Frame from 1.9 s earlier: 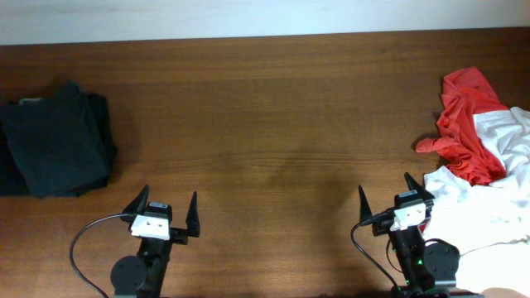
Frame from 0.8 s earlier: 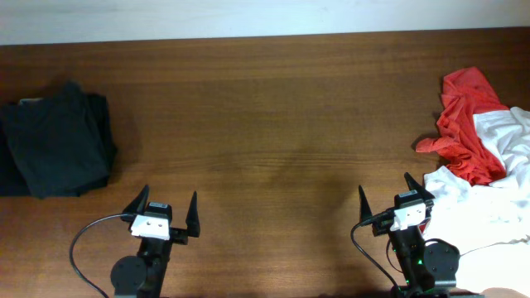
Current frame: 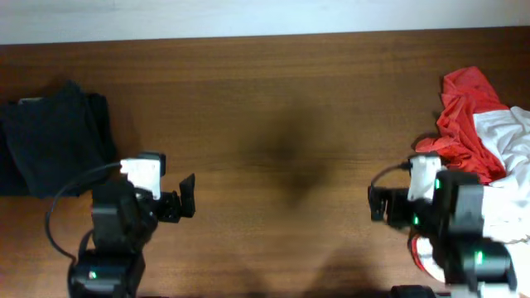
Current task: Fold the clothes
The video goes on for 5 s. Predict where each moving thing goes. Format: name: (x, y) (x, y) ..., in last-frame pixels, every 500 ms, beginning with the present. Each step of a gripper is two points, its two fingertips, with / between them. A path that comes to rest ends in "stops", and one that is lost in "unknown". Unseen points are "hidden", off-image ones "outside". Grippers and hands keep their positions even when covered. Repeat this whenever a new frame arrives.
white T-shirt: (489, 207) (489, 207) (489, 205) (491, 193) (479, 166) (383, 171) (352, 177) (350, 174) (312, 153) (261, 137) (260, 136)
red T-shirt: (479, 172) (479, 172) (479, 172) (477, 175) (474, 179) (454, 195) (443, 203) (432, 202) (393, 196) (373, 192) (373, 192)
robot's left gripper: (147, 174)/(192, 177) (148, 169)/(192, 172) (148, 169)/(192, 172) (148, 169)/(192, 171) (147, 167)/(192, 169) (147, 167)/(192, 169) (182, 170)/(219, 172) (253, 198)/(255, 198) (120, 113)/(157, 98) (233, 195)/(266, 190) (261, 203)/(285, 183)
robot's right gripper: (370, 189)/(413, 187) (415, 202)/(444, 219) (424, 207)/(440, 216) (434, 217)/(435, 218) (435, 122)/(435, 122) (292, 138)/(292, 136) (375, 126)/(423, 130) (392, 130)/(441, 137) (397, 130)/(447, 137) stops

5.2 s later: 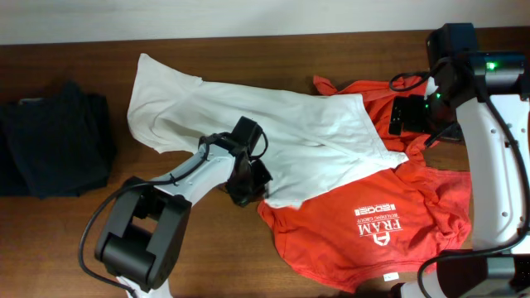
white T-shirt: (259, 136) (228, 144) (231, 145) (250, 147) (250, 147) (250, 147) (242, 147) stops
red T-shirt: (373, 192) (360, 188) (367, 184) (407, 173) (412, 177) (412, 177) (414, 181) (422, 187) (448, 201) (452, 201) (465, 199)
robot's left gripper: (266, 197)/(266, 197) (165, 193)/(167, 192) (165, 197)/(169, 194) (163, 199)/(167, 196) (215, 222)/(229, 215) (209, 215)/(209, 215) (138, 199)/(138, 199) stops
robot's right gripper: (397, 129)/(447, 137) (376, 167)/(377, 167) (349, 172)/(354, 173) (487, 149)/(493, 155) (413, 161)/(429, 169) (410, 160)/(432, 170) (389, 124)/(389, 124) (410, 133)/(410, 133) (446, 138)/(447, 139) (366, 212)/(366, 212) (428, 210)/(431, 212)

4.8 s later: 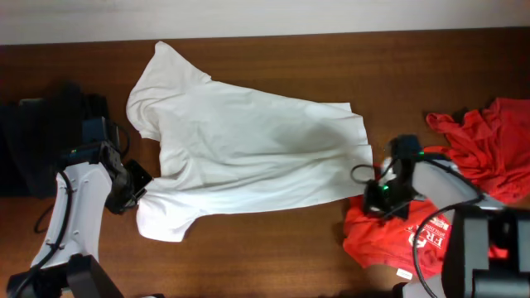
white T-shirt: (242, 147) (242, 148) (241, 149) (240, 127) (235, 127) (254, 67) (271, 72) (276, 137) (270, 128) (267, 121) (267, 120)
red T-shirt: (455, 201) (479, 197) stops
robot's left gripper: (140, 197)/(140, 197) (140, 198)/(140, 198) (140, 198)/(140, 198) (136, 170)/(136, 170) (25, 69)/(25, 69) outside (127, 74)/(127, 74) (176, 217)/(176, 217) (157, 165)/(157, 165) (165, 128)/(165, 128) (151, 167)/(172, 154)
robot's right gripper: (370, 213)/(372, 214) (455, 188)/(460, 194) (357, 194)/(371, 201) (384, 171)/(384, 171) (474, 87)/(475, 87) (439, 23)/(440, 23) (439, 87)/(439, 87) (404, 218)/(404, 218) (416, 168)/(416, 168) (411, 125)/(416, 127) (389, 142)/(402, 147)

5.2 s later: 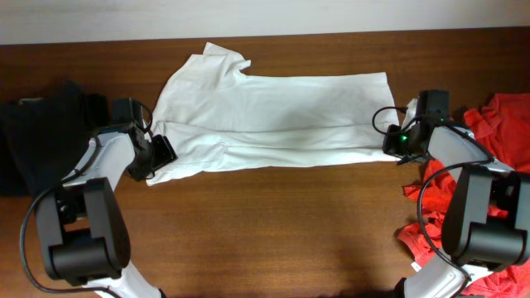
white T-shirt: (267, 120) (269, 140) (273, 156) (273, 157) (273, 157) (274, 157) (276, 156) (276, 156) (276, 156) (275, 156) (267, 162)
robot's left gripper: (152, 171)/(173, 158) (150, 212)/(155, 210) (168, 179)/(180, 175) (177, 177)/(192, 173) (177, 177)/(192, 173) (177, 176)/(192, 172) (176, 175)/(194, 170) (210, 185)/(229, 187) (219, 187)/(219, 187) (194, 155)/(211, 156) (177, 180)/(190, 176)
robot's right gripper: (386, 146)/(394, 149) (402, 205)/(403, 205) (406, 184)/(417, 189) (387, 196)/(397, 201) (394, 194)/(407, 201) (405, 188)/(405, 188) (403, 145)/(416, 152) (395, 196)/(403, 200) stops

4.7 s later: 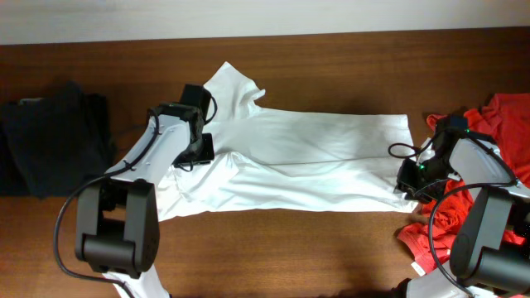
white T-shirt: (274, 156) (260, 167) (259, 171) (260, 176) (266, 183) (270, 185) (268, 184) (264, 183) (260, 181) (262, 191) (263, 201)
robot's left gripper: (187, 162)/(201, 161) (170, 204)/(184, 198) (165, 210)/(182, 202) (163, 210)/(184, 201) (156, 220)/(177, 212) (167, 116)/(196, 111) (193, 117)/(211, 115) (195, 125)/(195, 125) (172, 125)/(172, 125) (171, 129)/(171, 129) (161, 174)/(161, 174)
robot's right gripper: (395, 192)/(405, 197) (394, 214)/(400, 217) (402, 171)/(420, 178) (395, 195)/(402, 198) (402, 213)/(413, 219) (395, 171)/(413, 177) (394, 171)/(412, 177) (392, 152)/(411, 157) (365, 115)/(385, 116) (376, 125)/(376, 125) (399, 162)/(399, 162)

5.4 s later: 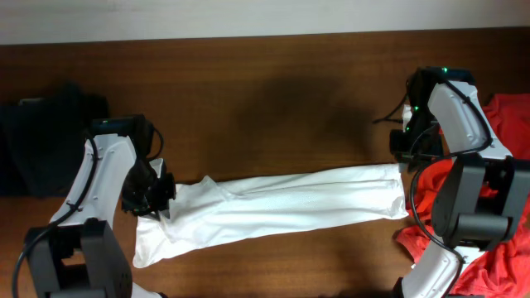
white T-shirt: (263, 209) (263, 209) (263, 209) (261, 209) (254, 210) (249, 211) (249, 211) (247, 213) (241, 214) (233, 210) (229, 207)
robot's left gripper: (163, 220)/(169, 218) (165, 200)/(195, 190) (161, 198)/(192, 188) (150, 200)/(183, 189) (147, 200)/(184, 188) (147, 200)/(184, 188) (147, 200)/(185, 188) (147, 200)/(185, 188) (139, 207)/(179, 196) (178, 213)/(184, 211) (138, 171)/(140, 170)
robot's right gripper: (400, 171)/(408, 172) (401, 169)/(418, 171) (385, 191)/(403, 194) (407, 169)/(408, 169) (320, 182)/(320, 182) (295, 188)/(297, 188) (292, 194)/(296, 192) (288, 187)/(299, 183) (319, 170)/(333, 168) (341, 169)/(356, 169) (368, 165)/(385, 166)

